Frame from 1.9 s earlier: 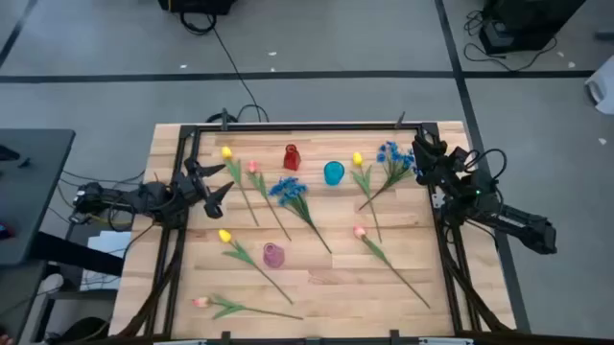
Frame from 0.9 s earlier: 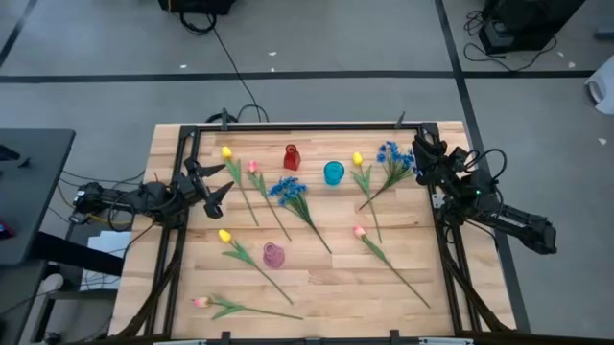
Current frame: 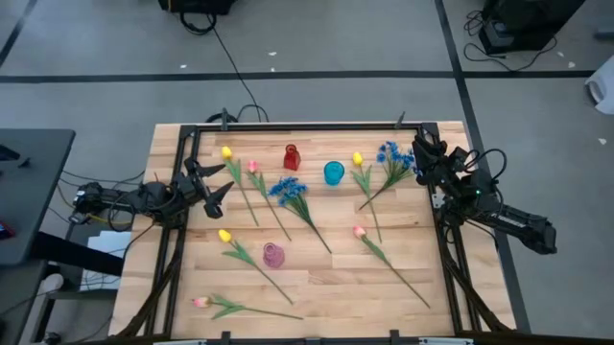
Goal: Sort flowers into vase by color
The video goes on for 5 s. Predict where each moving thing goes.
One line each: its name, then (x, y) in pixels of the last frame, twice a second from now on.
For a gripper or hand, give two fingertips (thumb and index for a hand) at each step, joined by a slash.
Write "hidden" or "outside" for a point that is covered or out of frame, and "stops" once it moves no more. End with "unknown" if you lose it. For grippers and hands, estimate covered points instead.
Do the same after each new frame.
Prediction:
black long-handled dustpan: hidden hidden hidden hidden hidden hidden hidden hidden hidden (584, 301) (577, 284)
robot's left gripper: (226, 166)/(234, 183) (226, 166)/(234, 183) (226, 166)/(234, 183) (226, 166)/(234, 183) (226, 167)/(232, 184) (220, 164)/(224, 179) (218, 158)/(223, 172) (219, 153)/(226, 166) (232, 169)/(245, 176) (239, 188)/(253, 192) (230, 181)/(246, 182)
robot's right gripper: (413, 141)/(415, 136) (413, 141)/(415, 136) (413, 141)/(415, 136) (413, 141)/(415, 136) (413, 141)/(415, 136) (413, 141)/(416, 136) (414, 145)/(414, 139) (404, 151)/(405, 144) (367, 153)/(370, 144) (351, 152)/(356, 143) (349, 156)/(351, 145)

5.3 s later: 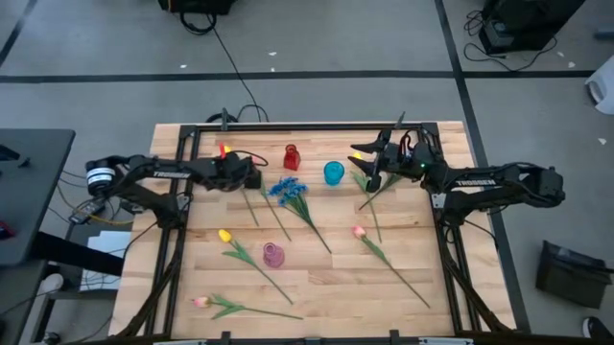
yellow tulip: (239, 184) (238, 183) (240, 177) (261, 171) (304, 178) (292, 214) (266, 218) (263, 227) (265, 232) (267, 235) (270, 238)
black long-handled dustpan: (573, 274) (572, 274) (572, 274) (572, 274) (572, 274) (572, 274) (572, 274) (576, 274) (599, 283) (604, 285) (604, 285)
robot's left gripper: (234, 179)/(249, 179) (234, 181)/(246, 182) (240, 181)/(241, 181) (265, 151)/(266, 151) (305, 185)/(305, 186) (292, 214)/(291, 215) (269, 222)/(269, 223) (263, 233)/(262, 234) (270, 236)/(269, 236) (273, 237)/(273, 238) (268, 239)/(268, 240)

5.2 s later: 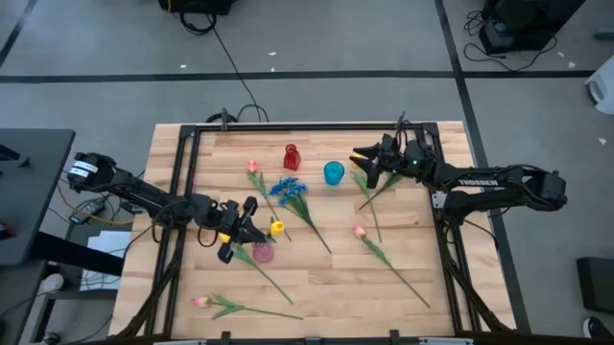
yellow tulip: (366, 194) (366, 194) (366, 194) (369, 194) (372, 191) (358, 155) (323, 136) (290, 141) (278, 148) stops
black long-handled dustpan: (604, 285) (604, 285) (604, 285) (604, 285) (603, 284) (602, 284) (602, 284) (602, 284) (597, 279) (588, 272) (588, 272)
robot's left gripper: (268, 238)/(268, 240) (270, 235)/(265, 245) (259, 213)/(257, 223) (251, 179)/(255, 187) (252, 179)/(255, 188) (250, 169)/(255, 178) (263, 167)/(265, 174) (276, 165)/(278, 174) (279, 162)/(281, 172) (278, 156)/(280, 166) (277, 154)/(279, 163)
robot's right gripper: (349, 159)/(352, 151) (349, 175)/(354, 167) (364, 191)/(370, 184) (366, 198)/(373, 191) (368, 196)/(369, 195) (369, 161)/(369, 161) (319, 144)/(319, 143) (287, 152)/(287, 151) (281, 159)/(281, 158) stops

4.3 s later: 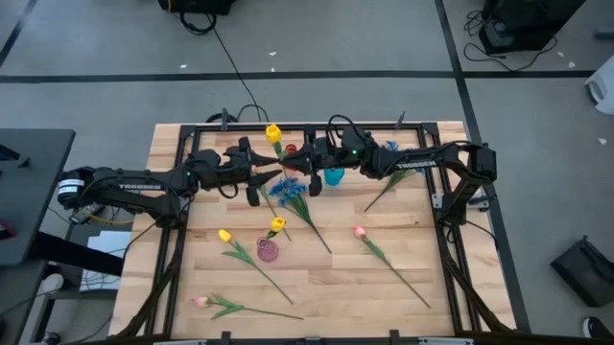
yellow tulip: (278, 149) (279, 149) (280, 149) (281, 149) (279, 149) (275, 153) (248, 155) (240, 177) (232, 203) (244, 212) (257, 227)
black long-handled dustpan: (588, 272) (588, 272) (588, 272) (588, 272) (586, 271) (576, 257) (535, 202) (475, 140) (420, 107) (365, 90) (327, 77)
yellow broom: hidden hidden hidden hidden hidden hidden (568, 149) (499, 86) (439, 57) (359, 20) hidden
human hand: outside outside outside outside outside outside outside (580, 90)/(582, 97) (483, 38)/(483, 46) outside outside
robot's left gripper: (279, 159)/(281, 169) (278, 156)/(280, 165) (277, 154)/(279, 163) (288, 154)/(290, 163) (285, 156)/(287, 163) (285, 159)/(285, 159) (263, 165)/(263, 166) (254, 193)/(254, 193) (248, 219)/(248, 220) (258, 227)/(257, 228) (263, 239)/(263, 240)
robot's right gripper: (280, 161)/(280, 160) (280, 160)/(280, 159) (280, 155)/(280, 154) (280, 157)/(280, 156) (280, 158)/(280, 157) (281, 164)/(281, 157) (307, 163)/(307, 146) (334, 170)/(336, 156) (337, 166)/(341, 153) stops

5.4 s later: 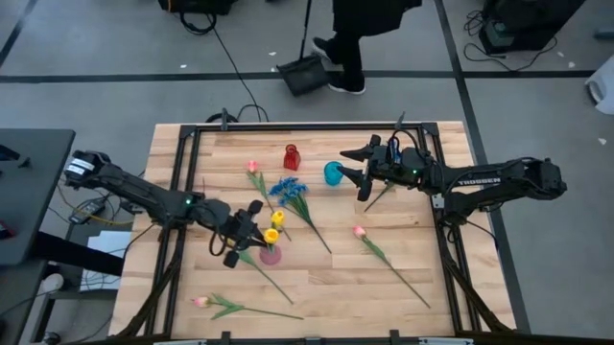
yellow tulip: (271, 242) (276, 241) (283, 242) stops
yellow tulip: (253, 265) (253, 265) (253, 265) (253, 265) (253, 265) (253, 265) (246, 259) (243, 252) (232, 229) (211, 194) (237, 170)
yellow broom: hidden hidden hidden hidden hidden hidden (268, 1) (289, 19) (308, 33) (317, 34) (278, 17)
robot's left gripper: (272, 245)/(271, 246) (275, 242)/(273, 246) (264, 225)/(261, 235) (243, 238)/(241, 246) (249, 252)/(246, 261) (256, 257)/(253, 266) (250, 260)/(249, 261) (240, 239)/(240, 240) (242, 248)/(242, 249) (232, 189)/(232, 190) (232, 171)/(232, 171)

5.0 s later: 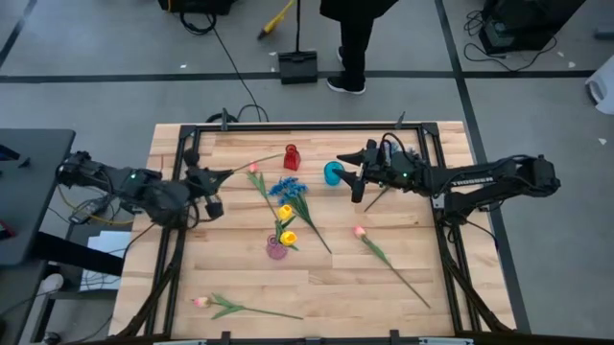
yellow tulip: (237, 170) (240, 173) (247, 189) (246, 188) (248, 186) (238, 183) (232, 180) (238, 181) (244, 184) (246, 188) (256, 196)
blue flower bunch: (298, 208) (298, 208) (298, 209) (295, 212) (292, 215) stops
black long-handled dustpan: (298, 59) (297, 59) (302, 59) (302, 53) (302, 41) (303, 44) (306, 41) (318, 16) hidden hidden hidden
yellow broom: (278, 17) (296, 23) (314, 31) (313, 11) (330, 11) (334, 18) (338, 23) hidden hidden hidden hidden
robot's left gripper: (232, 171)/(232, 171) (245, 172)/(245, 173) (249, 184)/(249, 185) (251, 187)/(249, 189) (257, 176)/(253, 183) (251, 162)/(254, 175) (251, 189)/(258, 193) (251, 192)/(260, 194) (254, 193)/(262, 190) (259, 194)/(267, 191) (256, 196)/(257, 196)
robot's right gripper: (332, 170)/(337, 157) (330, 171)/(334, 158) (331, 169)/(335, 155) (331, 169)/(335, 154) (331, 169)/(335, 154) (331, 170)/(336, 156) (333, 174)/(337, 159) (334, 177)/(336, 162) (334, 180)/(336, 164) (334, 188)/(335, 172) (335, 193)/(334, 177)

